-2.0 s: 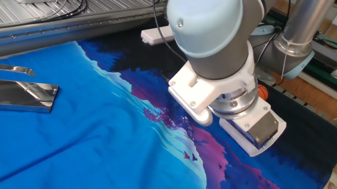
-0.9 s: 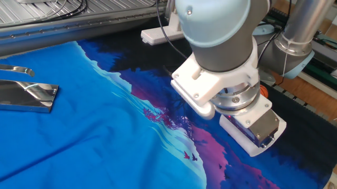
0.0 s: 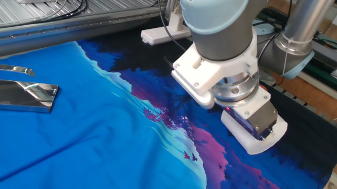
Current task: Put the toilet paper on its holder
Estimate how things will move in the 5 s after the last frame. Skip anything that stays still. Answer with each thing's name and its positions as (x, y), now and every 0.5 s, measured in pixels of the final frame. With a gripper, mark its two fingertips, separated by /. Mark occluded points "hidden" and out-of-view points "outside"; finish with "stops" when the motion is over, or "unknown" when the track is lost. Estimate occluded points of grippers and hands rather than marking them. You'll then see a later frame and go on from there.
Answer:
robot gripper: (226, 102)/(261, 136) (223, 107)/(258, 141) (222, 107)/(257, 141) (225, 110)/(259, 144) (228, 111)/(261, 144) (223, 107)/(255, 140) (223, 107)/(255, 139) (228, 107)/(260, 139) (234, 108)/(266, 140) (236, 109)/(268, 140) (240, 111)/(271, 142)

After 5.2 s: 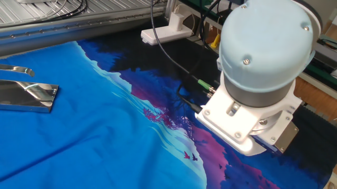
robot gripper: (241, 112)/(273, 143) (233, 113)/(263, 148) (225, 113)/(254, 149) (221, 111)/(249, 146) (224, 112)/(253, 146) (229, 114)/(259, 147) (229, 121)/(260, 154) (229, 122)/(261, 154) (227, 117)/(261, 148) (229, 115)/(263, 144) (228, 115)/(263, 145)

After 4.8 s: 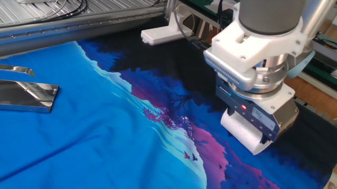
robot gripper: (230, 115)/(262, 143) (225, 115)/(264, 147) (222, 112)/(258, 144) (219, 115)/(252, 144) (215, 118)/(248, 145) (204, 127)/(240, 154) (198, 123)/(243, 156) (215, 116)/(256, 149) (220, 115)/(258, 148) (222, 114)/(259, 146) (223, 113)/(260, 145)

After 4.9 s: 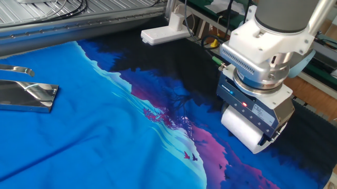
robot gripper: (223, 113)/(260, 145) (224, 112)/(262, 144) (226, 111)/(263, 142) (228, 109)/(265, 141) (229, 109)/(266, 140) (229, 109)/(265, 141) (229, 111)/(265, 142) (230, 110)/(267, 142) (233, 106)/(269, 137) (236, 100)/(273, 131) (231, 103)/(269, 134)

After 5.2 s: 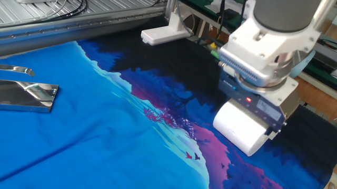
white toilet paper roll: (245, 124) (244, 127) (242, 130) (242, 135) (240, 139) (243, 134) (241, 136) (239, 137) (241, 131) (240, 124) (233, 118)
robot gripper: (228, 104)/(267, 136) (226, 108)/(265, 139) (222, 111)/(262, 142) (221, 117)/(261, 150) (220, 121)/(259, 155) (225, 116)/(264, 148) (222, 119)/(260, 152) (220, 122)/(256, 155) (222, 114)/(259, 148) (220, 109)/(260, 140) (210, 106)/(257, 128)

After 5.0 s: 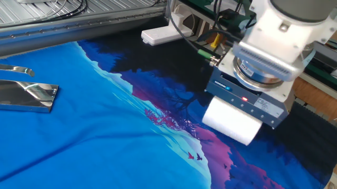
white toilet paper roll: (233, 118) (219, 112) (209, 109) (220, 113) (231, 115) (228, 114) (195, 100) (176, 97) (185, 99) (179, 99) (158, 91)
robot gripper: (210, 106)/(257, 128) (192, 104)/(244, 121) (182, 102)/(236, 115) (192, 109)/(247, 117) (202, 114)/(259, 114) (200, 114)/(256, 113) (167, 98)/(223, 101) (150, 94)/(202, 98) (158, 99)/(211, 99) (152, 98)/(206, 100) (131, 90)/(185, 92)

